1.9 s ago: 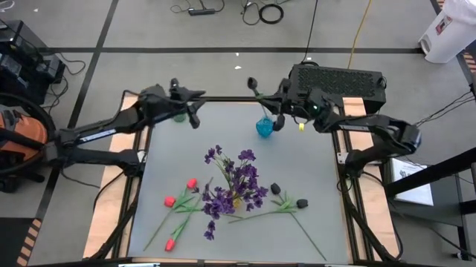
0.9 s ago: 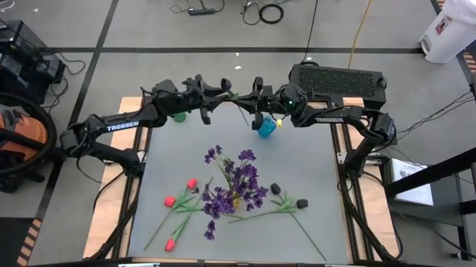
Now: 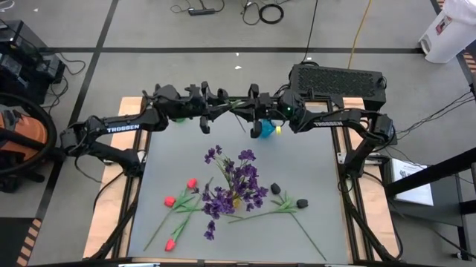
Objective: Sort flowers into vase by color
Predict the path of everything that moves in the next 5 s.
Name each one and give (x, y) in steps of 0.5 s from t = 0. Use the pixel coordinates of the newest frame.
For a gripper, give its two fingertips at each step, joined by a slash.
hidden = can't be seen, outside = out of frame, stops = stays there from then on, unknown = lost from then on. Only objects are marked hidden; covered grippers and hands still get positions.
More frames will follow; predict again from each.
black tulip: (230, 105) (229, 106) (230, 107) (213, 95) (187, 85) (169, 84) (161, 79) (161, 80) (162, 85) (164, 92) (164, 95)
robot's left gripper: (231, 101)/(232, 107) (232, 105)/(232, 107) (232, 107)/(232, 107) (217, 95)/(217, 95) (187, 84)/(187, 84) (170, 84)/(170, 84) (162, 77)/(162, 77) (161, 78)/(161, 78) (163, 83)/(166, 85) (161, 87)/(167, 90) (152, 90)/(158, 94)
robot's right gripper: (231, 108)/(231, 108) (230, 110)/(230, 109) (230, 113)/(230, 108) (243, 119)/(243, 111) (251, 127)/(250, 119) (246, 125)/(246, 116) (242, 126)/(242, 118) (242, 126)/(242, 118) (242, 126)/(242, 118) (242, 126)/(242, 118) (249, 127)/(249, 119)

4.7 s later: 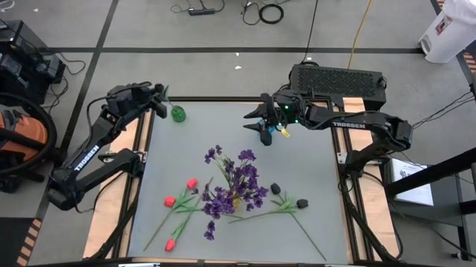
robot's left gripper: (159, 89)/(165, 92) (148, 93)/(154, 97) (153, 95)/(159, 99) (160, 101)/(166, 104) (159, 106)/(165, 110) (156, 104)/(162, 108) (150, 108)/(156, 112) (143, 118)/(148, 122) (149, 131)/(152, 137) (146, 137)/(148, 143) (156, 140)/(156, 147)
robot's right gripper: (244, 126)/(244, 118) (253, 128)/(253, 120) (253, 127)/(253, 119) (254, 128)/(254, 120) (254, 128)/(254, 120) (254, 128)/(254, 120) (254, 128)/(254, 121) (258, 133)/(258, 126) (260, 157)/(258, 149) (265, 183)/(262, 175) (269, 189)/(268, 181)

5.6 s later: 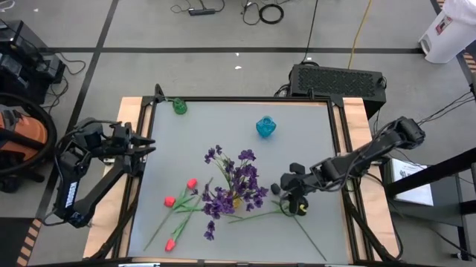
black tulip: (280, 210) (280, 210) (280, 210) (280, 210) (280, 212) (280, 211) (283, 212) (285, 215) (289, 215) (295, 209) (295, 183)
robot's right gripper: (284, 199)/(284, 191) (291, 210)/(291, 202) (293, 208)/(293, 201) (293, 210)/(293, 203) (294, 213)/(294, 209) (295, 212)/(295, 212) (297, 214)/(297, 214) (302, 215)/(302, 215) (304, 217)/(304, 217) (309, 219)/(309, 218) (298, 179)/(298, 179)

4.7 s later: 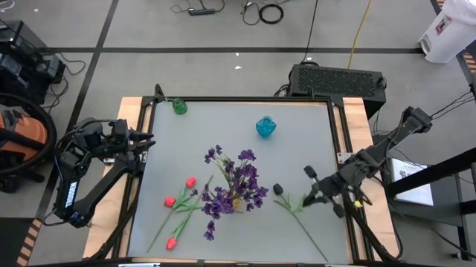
black tulip: (297, 207) (293, 168) (287, 135) (280, 128) (275, 122) (271, 127) (270, 132) (271, 133) (269, 133) (265, 132) (263, 125)
robot's left gripper: (153, 136)/(155, 142) (153, 135)/(155, 141) (153, 129)/(154, 136) (156, 120)/(156, 128) (166, 105)/(164, 113) (200, 99)/(199, 107) (214, 104)/(215, 113) (222, 109)/(221, 117) (226, 104)/(224, 112) (228, 101)/(225, 109) (223, 95)/(220, 102)
robot's right gripper: (302, 205)/(302, 205) (295, 160)/(295, 160) (292, 142)/(292, 142) (285, 136)/(285, 136) (282, 132)/(282, 132) (278, 134)/(278, 134) (282, 141)/(282, 141) (283, 143)/(283, 143) (283, 144)/(283, 144) (279, 146)/(279, 146) (272, 137)/(272, 137)

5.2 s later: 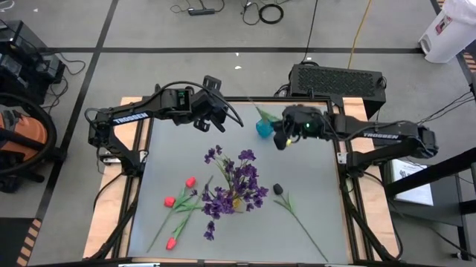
black tulip: (265, 115) (257, 99) (244, 96) (241, 101) (236, 105) (232, 105) (230, 103) (229, 102) (227, 101) (208, 88) (177, 66)
robot's left gripper: (218, 95)/(216, 103) (217, 91)/(215, 98) (218, 91)/(215, 98) (222, 88)/(219, 96) (225, 91)/(223, 99) (225, 92)/(223, 99) (227, 95)/(226, 99) (226, 97)/(226, 98) (221, 95)/(221, 96) (204, 85)/(204, 85) (168, 68)/(168, 68)
robot's right gripper: (271, 124)/(271, 124) (267, 110)/(267, 110) (257, 107)/(257, 107) (257, 111)/(257, 111) (252, 116)/(252, 116) (250, 116)/(250, 116) (249, 114)/(249, 114) (249, 114)/(249, 114) (248, 115)/(249, 111) (258, 110)/(261, 102) (269, 121)/(270, 113)

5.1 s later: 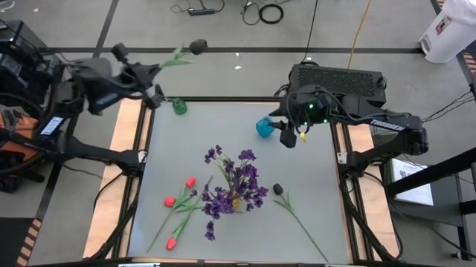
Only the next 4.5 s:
black tulip: (170, 62) (161, 56) (158, 51) (156, 47) (153, 43) (168, 42) (173, 42) (172, 53) stops
robot's left gripper: (164, 66)/(164, 66) (157, 63)/(157, 63) (157, 59)/(157, 59) (158, 57)/(158, 57) (157, 51)/(157, 51) (171, 51)/(171, 51) (177, 52)/(177, 52) (176, 61)/(176, 61) stops
robot's right gripper: (268, 125)/(269, 117) (264, 143)/(265, 136) (264, 151)/(265, 144) (261, 160)/(262, 153) (259, 168)/(259, 161) (259, 171)/(258, 164) (257, 174)/(257, 166) (254, 175)/(254, 168) (253, 174)/(253, 167) (249, 157)/(251, 149)

